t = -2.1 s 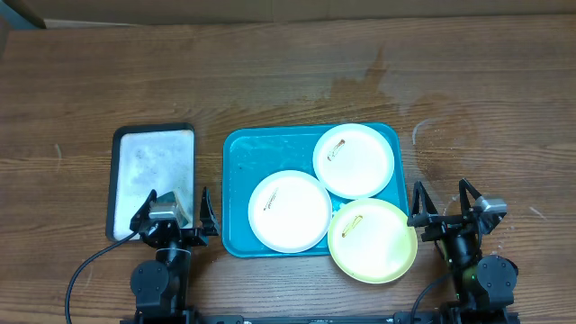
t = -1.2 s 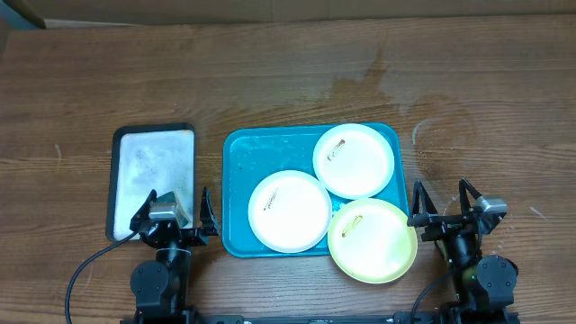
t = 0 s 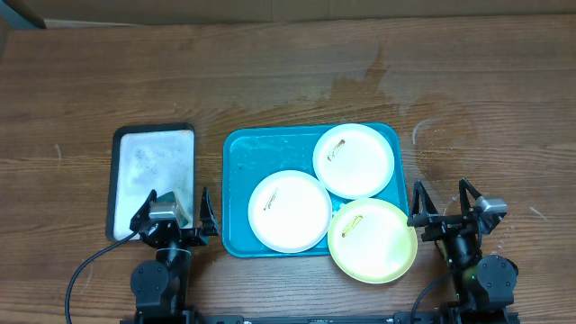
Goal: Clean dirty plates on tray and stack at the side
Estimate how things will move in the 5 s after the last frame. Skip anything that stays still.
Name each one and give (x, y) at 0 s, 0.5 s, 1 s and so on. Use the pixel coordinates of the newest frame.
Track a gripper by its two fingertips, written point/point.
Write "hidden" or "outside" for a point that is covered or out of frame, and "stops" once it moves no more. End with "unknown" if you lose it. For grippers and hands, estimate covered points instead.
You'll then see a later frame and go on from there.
white plate: (290, 212) (290, 212) (290, 212) (290, 212) (290, 212) (290, 212) (290, 212) (290, 212) (290, 212) (285, 210) (277, 205)
robot's left gripper: (157, 191)/(205, 189) (157, 191)/(205, 189) (156, 191)/(204, 189) (156, 191)/(204, 189) (153, 198)/(204, 198) (145, 187)/(201, 188) (157, 188)/(207, 184) (147, 190)/(198, 179) stops
robot's right gripper: (418, 183)/(461, 181) (415, 189)/(458, 186) (430, 168)/(481, 172) (363, 166)/(389, 167) (328, 193)/(357, 192) (327, 201)/(343, 201) (326, 206)/(340, 206) (330, 209)/(336, 209) (328, 206)/(334, 207) (320, 197)/(320, 198) (309, 189)/(319, 190)

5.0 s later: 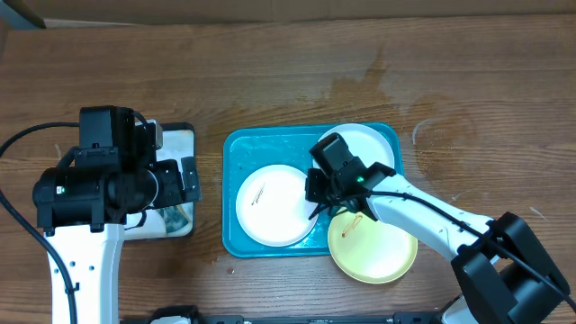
white plate: (277, 205) (277, 205) (277, 205) (277, 205) (277, 205) (273, 203) (264, 198) stops
green and yellow sponge: (174, 212) (174, 212) (174, 212) (174, 212) (174, 212) (174, 212) (174, 212) (174, 212) (174, 212) (173, 207) (169, 191)
robot's left gripper: (146, 191)/(198, 180) (146, 193)/(198, 182) (144, 195)/(196, 184) (144, 195)/(196, 184) (147, 199)/(198, 188) (147, 198)/(198, 187) (147, 198)/(197, 185) (151, 213)/(181, 195) (153, 216)/(175, 200) (166, 204)/(176, 198) (155, 182)/(177, 174)
robot's right gripper: (309, 189)/(319, 190) (305, 210)/(312, 211) (314, 201)/(323, 202) (311, 213)/(321, 214) (310, 211)/(319, 213) (312, 212)/(317, 213) (307, 196)/(309, 197) (302, 202)/(317, 204) (300, 203)/(319, 206) (299, 201)/(318, 205) (295, 195)/(318, 199)

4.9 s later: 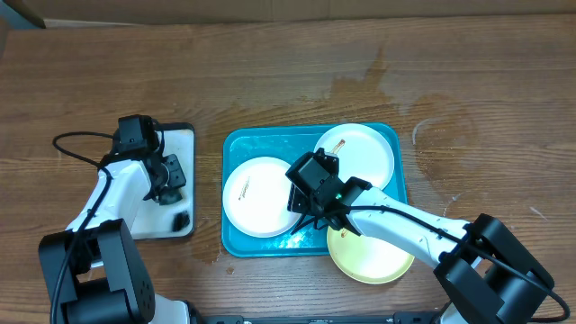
robot's left gripper: (157, 184)/(176, 177) (148, 192)/(181, 181) (159, 199)/(183, 191) (161, 205)/(185, 196) (150, 179)/(181, 168) (154, 177)/(179, 168) (155, 174)/(179, 165) (158, 192)/(184, 183) stops
robot's right gripper: (294, 196)/(318, 200) (298, 197)/(309, 199) (298, 197)/(310, 199) (295, 196)/(311, 199) (294, 195)/(311, 198) (294, 195)/(311, 197) (293, 195)/(312, 197) (299, 197)/(311, 198) (300, 194)/(311, 196) (303, 196)/(312, 198) (307, 197)/(307, 197)

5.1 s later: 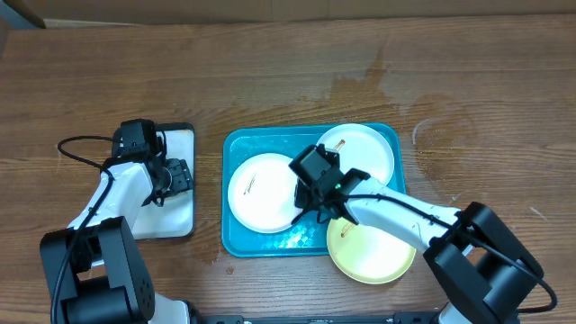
green and yellow sponge: (170, 184) (171, 184) (169, 183) (167, 178) (162, 164) (159, 153) (155, 140) (164, 139) (177, 140) (190, 142) (220, 157)
robot's left gripper: (156, 191)/(185, 181) (156, 182)/(183, 172) (166, 182)/(179, 177) (166, 169)/(166, 169) (159, 153)/(159, 153) (157, 161)/(157, 161) (154, 143)/(155, 143) (154, 146)/(155, 146) (157, 147)/(157, 147) (181, 141)/(181, 141) (246, 175)/(246, 175)
robot's right gripper: (310, 195)/(310, 195) (311, 185)/(311, 185) (312, 185)/(312, 185) (311, 184)/(312, 184) (303, 184)/(322, 186) (301, 183)/(323, 186) (305, 196)/(319, 197) (298, 173)/(317, 175) (301, 191)/(313, 193) (304, 189)/(304, 189) (305, 190)/(305, 190)

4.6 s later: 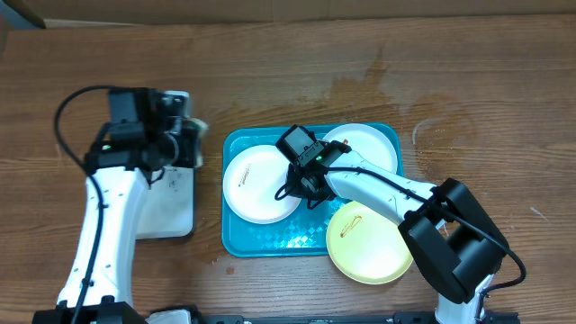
green and yellow sponge: (193, 142) (227, 161) (255, 177) (257, 184) (257, 186) (253, 186) (247, 184) (248, 179) (249, 175) (250, 170) (254, 163)
robot's left gripper: (194, 142)/(195, 142) (252, 178)/(252, 178) (254, 179)/(257, 180) (241, 176)/(261, 185) (246, 187)/(268, 197) (245, 201)/(256, 205) (233, 194)/(244, 198) (237, 186)/(246, 189) (242, 177)/(247, 179) (245, 172)/(249, 173) (248, 164)/(251, 165)

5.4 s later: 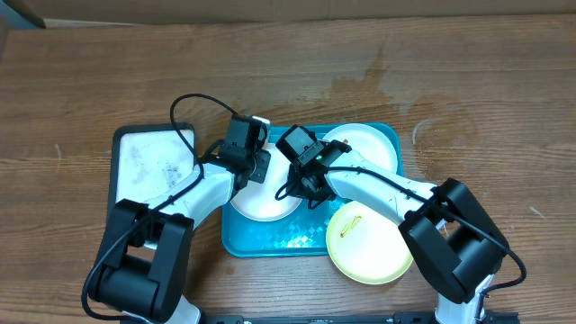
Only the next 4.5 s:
white plate: (265, 182) (265, 184) (265, 184) (262, 192) (257, 176) (252, 161) (227, 153) (172, 155) (144, 139) (138, 123)
green and yellow sponge: (256, 156) (260, 131) (234, 112) (149, 157) (145, 139) (140, 122) (124, 112) (92, 112) stops
robot's left gripper: (251, 156)/(253, 156) (259, 133)/(261, 133) (234, 118)/(235, 118) (158, 174)/(159, 174) (166, 172)/(167, 171) (158, 144)/(159, 143) (125, 122)/(126, 122) (109, 128)/(110, 127) stops
robot's right gripper: (305, 190)/(305, 190) (305, 190)/(305, 190) (301, 191)/(310, 192) (303, 197)/(303, 197) (308, 177)/(308, 177) (303, 160)/(303, 160) (277, 136)/(277, 136) (216, 142)/(216, 142) (183, 122)/(183, 122) (176, 111)/(176, 111)

